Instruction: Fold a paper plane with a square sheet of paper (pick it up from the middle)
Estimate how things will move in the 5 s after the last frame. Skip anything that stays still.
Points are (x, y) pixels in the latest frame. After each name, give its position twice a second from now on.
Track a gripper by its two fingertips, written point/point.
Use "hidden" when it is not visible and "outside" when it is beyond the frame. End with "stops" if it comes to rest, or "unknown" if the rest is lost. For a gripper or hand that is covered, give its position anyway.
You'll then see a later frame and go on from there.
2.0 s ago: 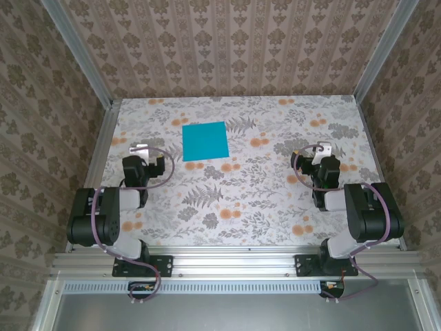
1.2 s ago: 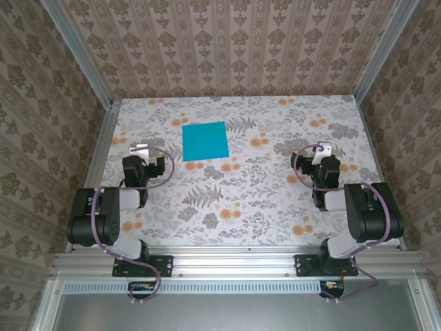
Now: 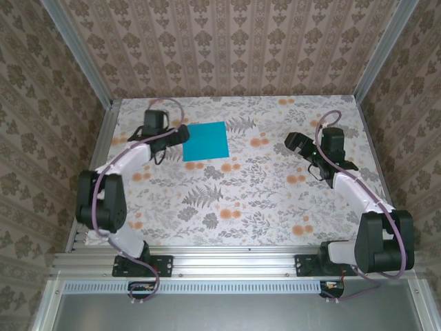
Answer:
teal square sheet of paper: (205, 141) (205, 141) (206, 143) (227, 172) (233, 186) (236, 192) stops
robot's left gripper: (164, 139)/(183, 133) (195, 139)/(212, 137) (199, 154)/(216, 153) (221, 184)/(237, 181) (198, 166)/(215, 156) (167, 182)/(184, 168) stops
robot's right gripper: (289, 138)/(306, 148) (270, 142)/(288, 152) (269, 143)/(287, 154) (269, 149)/(289, 159) (233, 166)/(253, 167) (224, 185)/(245, 176) (225, 192)/(245, 181) (228, 194)/(246, 184) (230, 193)/(244, 185) (228, 191)/(246, 182) (223, 188)/(243, 180)

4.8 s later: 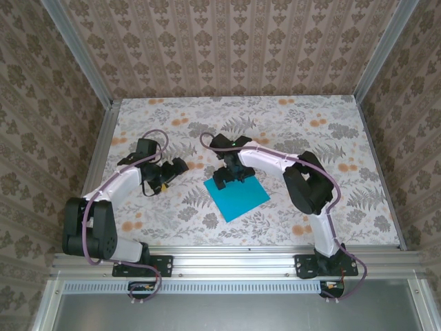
teal square sheet of paper: (236, 192) (236, 192) (236, 192) (225, 176) (234, 182) (235, 183) (235, 184) stops
robot's left gripper: (168, 185)/(185, 171) (168, 185)/(185, 171) (168, 185)/(185, 171) (177, 183)/(195, 171) (202, 178)/(214, 172) (225, 181)/(229, 179) (230, 186)/(230, 186) (230, 186)/(231, 186) (230, 186)/(231, 185) (208, 169)/(214, 166) (205, 176)/(211, 173)
robot's right gripper: (223, 186)/(243, 177) (223, 186)/(241, 180) (227, 185)/(238, 181) (223, 165)/(229, 167) (234, 171)/(238, 174) (236, 173)/(240, 175) (236, 174)/(241, 177) (237, 179)/(247, 183) (239, 184)/(248, 185) (242, 183)/(249, 184) (244, 183)/(250, 184)

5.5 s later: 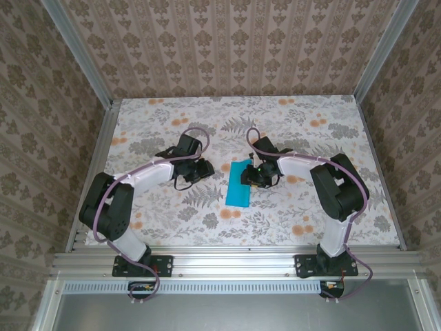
robot's left gripper: (205, 176)/(211, 173) (205, 176)/(211, 173) (205, 176)/(211, 173) (213, 180)/(219, 177) (222, 181)/(227, 178) (225, 182)/(229, 180) (231, 183)/(233, 182) (232, 186)/(233, 185) stops
robot's right gripper: (243, 183)/(249, 184) (244, 183)/(249, 184) (243, 183)/(250, 184) (242, 183)/(250, 185) (243, 183)/(250, 185) (243, 184)/(250, 185) (243, 184)/(250, 185) (243, 184)/(250, 185) (242, 181)/(251, 183) (241, 172)/(247, 174) (246, 184)/(250, 185)

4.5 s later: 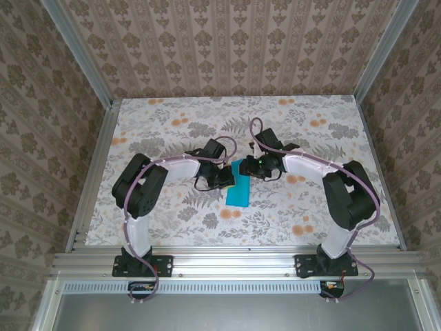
robot's right gripper: (241, 173)/(247, 174) (246, 184)/(250, 185) (243, 184)/(245, 184) (244, 190)/(246, 191) (244, 200)/(246, 201) (244, 204)/(246, 204) (245, 203)/(247, 204) (243, 178)/(245, 179) (245, 174)/(248, 176) (247, 167)/(250, 168) (248, 163)/(250, 165)

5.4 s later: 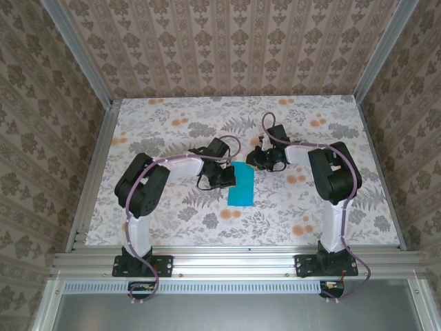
robot's left gripper: (232, 186)/(233, 186) (230, 180)/(231, 180) (240, 165)/(241, 164) stops
robot's right gripper: (246, 163)/(248, 164) (238, 159)/(241, 160) (245, 173)/(246, 174) (243, 180)/(244, 181) (243, 180)/(244, 180) (243, 173)/(243, 174) (244, 181)/(245, 182) (248, 196)/(249, 197) (252, 206)/(253, 206) (241, 177)/(242, 178) (247, 190)/(248, 190)

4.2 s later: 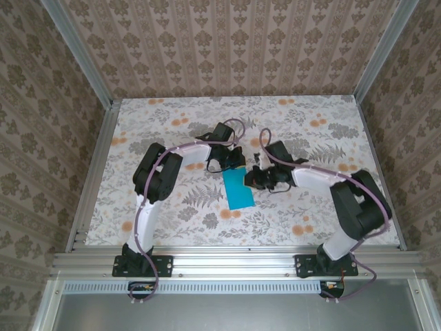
teal square sheet of paper: (236, 185) (236, 185) (236, 185) (236, 184) (236, 184) (237, 181) (240, 179) (240, 178) (240, 178) stops
robot's left gripper: (243, 166)/(243, 166) (243, 166)/(243, 166) (243, 165)/(243, 165) (231, 154)/(242, 150) (195, 167)/(210, 160) (196, 188)/(214, 178) (213, 194)/(229, 184) (215, 195)/(231, 186) (220, 195)/(235, 185) (224, 194)/(237, 184) (227, 187)/(238, 179)
robot's right gripper: (244, 184)/(245, 185) (242, 178)/(243, 178) (249, 204)/(251, 205) (239, 193)/(243, 194) (228, 165)/(237, 166) (232, 165)/(243, 167) (241, 160)/(250, 165) (244, 158)/(254, 163) stops

